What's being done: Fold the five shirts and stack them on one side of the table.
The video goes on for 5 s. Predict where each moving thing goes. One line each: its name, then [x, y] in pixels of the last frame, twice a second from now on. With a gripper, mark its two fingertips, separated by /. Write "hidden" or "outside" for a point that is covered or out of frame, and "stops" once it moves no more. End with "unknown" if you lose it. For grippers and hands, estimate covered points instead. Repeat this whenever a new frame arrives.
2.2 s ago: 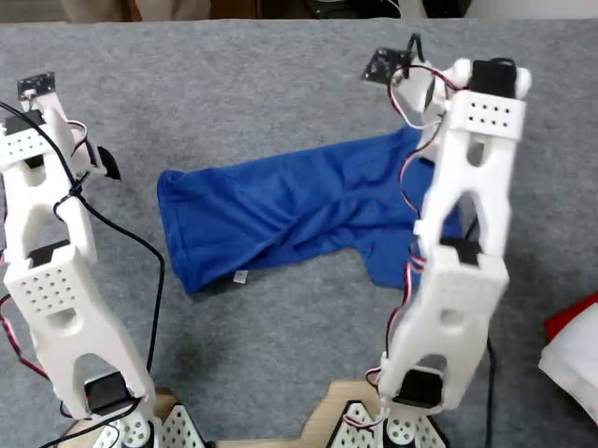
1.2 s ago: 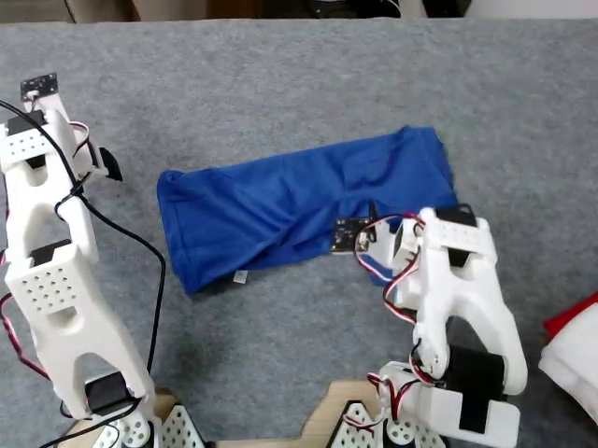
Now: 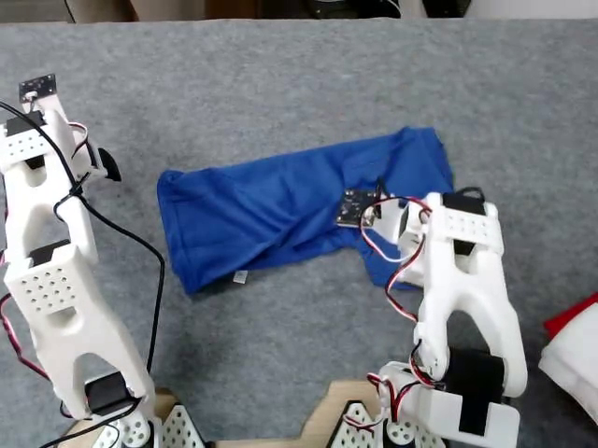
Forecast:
blue shirt: [312, 208] [312, 214] [313, 220] [312, 222] [309, 218] [306, 215] [310, 218] [313, 222] stops
right gripper: [422, 269]/[435, 270] [418, 279]/[429, 280] [413, 290]/[424, 290] [410, 277]/[421, 277] [411, 229]/[421, 229] [411, 181]/[421, 181] [417, 215]/[429, 215] [422, 249]/[436, 249] [402, 310]/[418, 308] [348, 283]/[359, 290] [325, 261]/[335, 275]

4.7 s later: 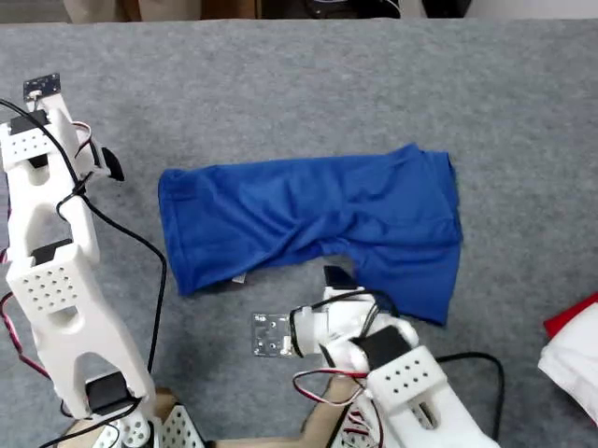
left gripper: [123, 181]/[81, 191] [127, 179]/[85, 189] [129, 179]/[87, 189] [119, 172]/[76, 180] [119, 172]/[76, 180] [120, 180]/[78, 188] [121, 182]/[79, 189] [121, 183]/[79, 191] [133, 188]/[92, 195] [162, 192]/[124, 200] [173, 194]/[136, 201]
right gripper: [325, 267]/[335, 279] [325, 257]/[335, 272] [324, 251]/[335, 268] [324, 251]/[335, 268] [324, 251]/[335, 268] [324, 251]/[335, 268] [324, 251]/[335, 268] [324, 251]/[335, 268] [324, 251]/[334, 268] [322, 252]/[332, 269] [381, 235]/[383, 268]

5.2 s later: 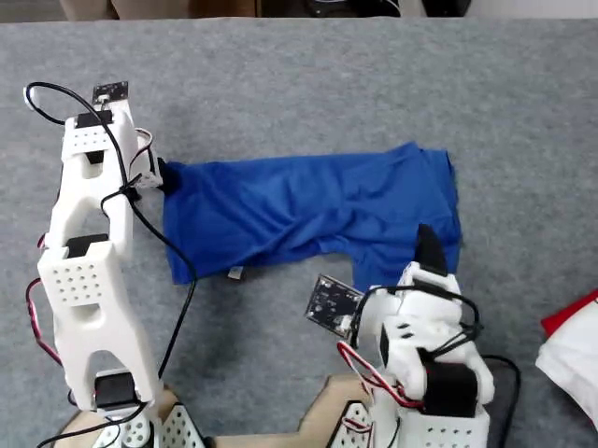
blue shirt: [315, 220] [315, 220] [315, 221] [315, 222] [315, 222] [315, 222] [315, 221] [315, 220] [312, 215] [308, 208] [306, 205]
right gripper: [421, 224]/[417, 267] [412, 310]/[437, 302] [414, 312]/[439, 307] [416, 314]/[441, 311] [419, 315]/[443, 315] [411, 315]/[431, 315] [404, 315]/[420, 315] [398, 306]/[410, 306] [399, 268]/[409, 268] [402, 211]/[412, 211] [398, 190]/[409, 190]

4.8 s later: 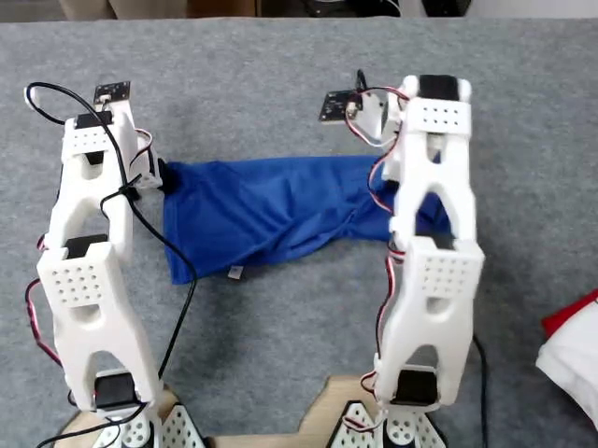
blue shirt: [306, 205] [306, 205] [306, 205] [306, 205] [306, 205] [306, 206] [306, 206] [306, 206] [305, 206] [261, 205] [230, 203]
left gripper: [173, 194]/[137, 201] [173, 194]/[137, 201] [173, 194]/[137, 201] [173, 194]/[137, 201] [173, 194]/[137, 201] [174, 194]/[138, 203] [179, 203]/[142, 212] [192, 212]/[152, 222] [188, 210]/[171, 214] [137, 206]/[127, 210] [116, 184]/[106, 188]
right gripper: [400, 185]/[410, 185] [395, 199]/[407, 198] [391, 213]/[403, 211] [386, 227]/[400, 224] [378, 206]/[398, 198] [389, 168]/[412, 152] [403, 169]/[427, 153] [412, 170]/[436, 153] [420, 169]/[445, 154] [427, 167]/[451, 153] [430, 164]/[451, 155]

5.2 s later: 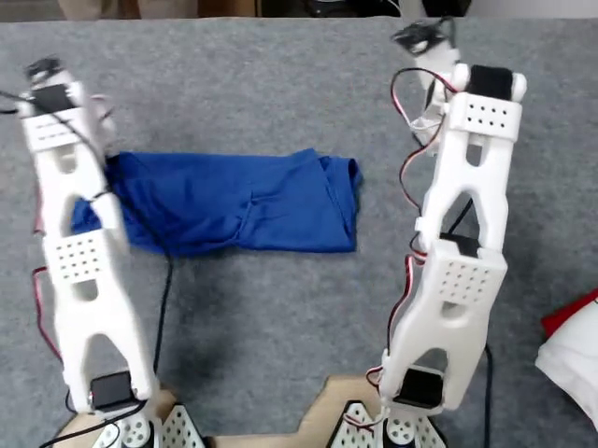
blue shirt: [220, 202] [254, 201] [280, 198] [288, 196] [287, 195] [287, 195] [287, 195] [288, 197] [291, 200] stops
left gripper: [111, 174]/[102, 177] [230, 166]/[221, 168] [307, 172]/[297, 174] [333, 176]/[318, 183] [293, 147]/[259, 168] [165, 169]/[142, 180] [110, 180]/[98, 187] [110, 179]/[100, 186] [112, 178]/[103, 186] stops
right gripper: [431, 162]/[450, 157] [495, 165]/[511, 167] [498, 168]/[514, 170] [497, 168]/[513, 170] [479, 166]/[495, 166] [395, 157]/[409, 152] [308, 178]/[320, 169] [304, 194]/[316, 186] [333, 209]/[344, 203] [368, 225]/[379, 219] [328, 197]/[339, 188]

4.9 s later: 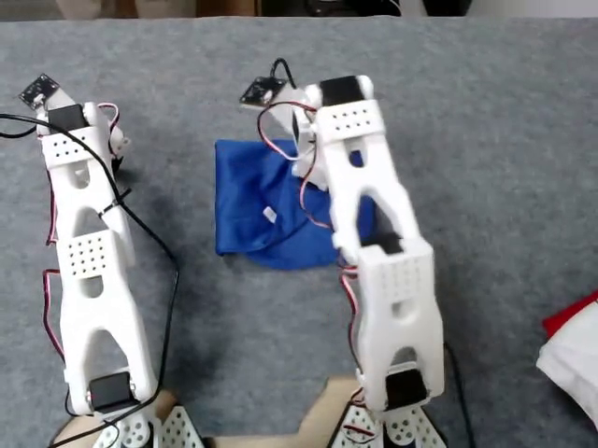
blue shirt: [294, 202] [294, 202] [294, 203] [299, 208] [300, 211] [301, 213] [301, 213] [301, 213] [305, 212] [303, 208] [301, 205]
left gripper: [115, 177]/[106, 185] [116, 177]/[107, 185] [116, 177]/[107, 185] [116, 177]/[107, 185] [116, 177]/[107, 185] [116, 177]/[107, 185] [119, 177]/[110, 184] [175, 144]/[166, 150] [248, 166]/[238, 169] [257, 170]/[246, 173] [244, 163]/[234, 167]
right gripper: [332, 202]/[343, 193] [312, 178]/[323, 169] [310, 195]/[321, 187] [328, 209]/[339, 202] [336, 229]/[347, 223] [349, 250]/[360, 245] [379, 240]/[390, 235] [375, 201]/[386, 195] [376, 195]/[388, 187] [378, 190]/[389, 182] [379, 183]/[391, 175]

